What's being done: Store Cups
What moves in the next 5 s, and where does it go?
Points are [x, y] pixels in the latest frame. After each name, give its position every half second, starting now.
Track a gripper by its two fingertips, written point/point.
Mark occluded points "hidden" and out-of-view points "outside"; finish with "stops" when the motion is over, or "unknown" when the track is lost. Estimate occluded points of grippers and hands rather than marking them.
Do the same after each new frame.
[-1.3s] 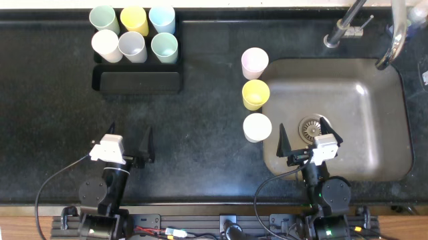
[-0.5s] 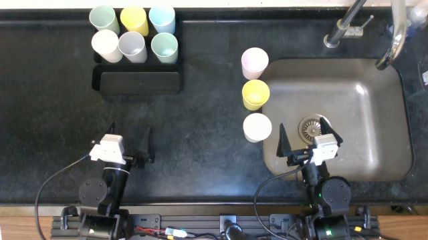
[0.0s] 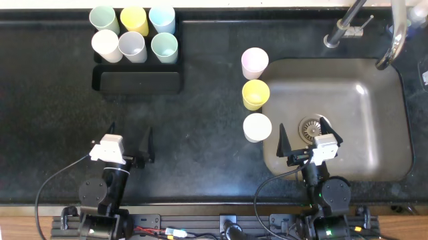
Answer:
pink cup: [255, 63] [255, 63] [255, 63] [255, 63] [255, 63] [254, 62] [231, 56] [177, 45] [124, 34] [107, 43] [99, 57]
robot's left gripper: [115, 123]/[149, 127] [112, 105]/[148, 110] [146, 38]/[183, 45] [212, 48]/[247, 48] [218, 52]/[250, 49] [221, 55]/[248, 53] [230, 58]/[242, 57] [234, 58]/[235, 58] [120, 26]/[120, 26] [60, 59]/[61, 59] [83, 63]/[84, 63]

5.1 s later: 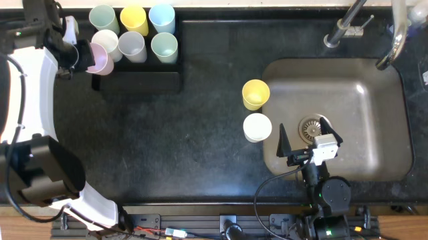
pink cup: [98, 59] [100, 63] [103, 67] [104, 69] [104, 71] [102, 72] stops
yellow cup: [255, 95] [255, 95] [255, 95] [255, 95] [255, 95] [255, 95] [255, 95] [255, 95] [255, 95] [255, 95] [238, 91]
robot's left gripper: [84, 63]/[85, 63] [90, 70]/[90, 70] [90, 71]/[90, 71] [92, 73]/[93, 73] [91, 73]/[94, 73] [87, 74]/[98, 72] [67, 67]/[97, 58] [167, 45]/[202, 41] [222, 82]/[252, 84] [229, 92]/[252, 93] [240, 94]/[243, 94]

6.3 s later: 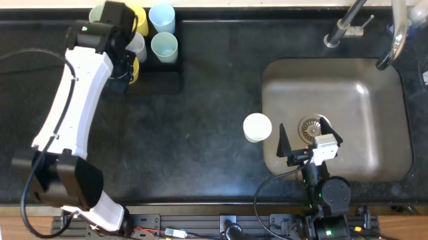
yellow cup: [124, 69] [123, 69] [128, 69] [130, 71] [131, 72] [131, 74] stops
robot's left gripper: [119, 82]/[119, 81] [120, 83]/[120, 82] [125, 82]/[125, 81] [127, 84]/[127, 83] [127, 83]/[128, 81] [127, 85]/[128, 81] [125, 91]/[129, 74] [92, 43]/[101, 12] [70, 22]/[116, 20] [84, 81]/[129, 86] [103, 112]/[143, 119]

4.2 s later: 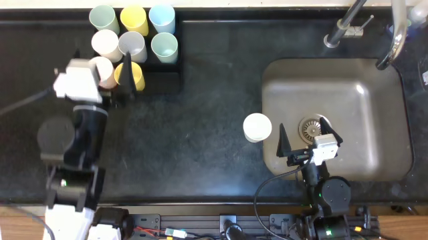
robot's left gripper: [78, 46]/[124, 50] [91, 100]/[134, 105] [108, 116]/[146, 123] [113, 121]/[149, 128] stops
robot's right gripper: [284, 125]/[322, 119] [284, 125]/[322, 119] [284, 125]/[322, 119] [284, 125]/[322, 119] [284, 125]/[322, 119] [284, 125]/[322, 119] [284, 125]/[322, 119] [291, 114]/[333, 107] [276, 116]/[314, 107] [267, 127]/[300, 124] [267, 127]/[301, 122]

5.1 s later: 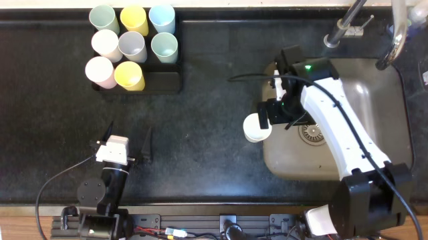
white cup: [257, 127] [257, 127] [257, 127] [256, 125] [239, 106] [185, 56] [166, 73] stops
robot's right gripper: [266, 127]/[300, 121] [263, 131]/[293, 125] [266, 130]/[284, 126] [269, 125]/[269, 125] [260, 101]/[260, 101] [204, 55]/[204, 55] [181, 72]/[181, 72] [180, 71]/[180, 71] [177, 71]/[178, 71] [179, 72]/[179, 72] [180, 75]/[180, 75]

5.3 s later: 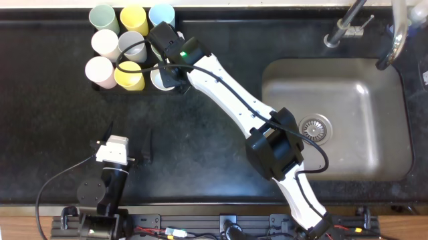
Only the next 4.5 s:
robot's right gripper: [180, 75]/[180, 75] [180, 75]/[184, 74] [177, 74]/[187, 70] [224, 22]/[253, 13] [290, 64]/[337, 48] [290, 112]/[337, 97] [286, 115]/[328, 105] [286, 122]/[324, 116] [291, 122]/[330, 120] [292, 122]/[330, 120]

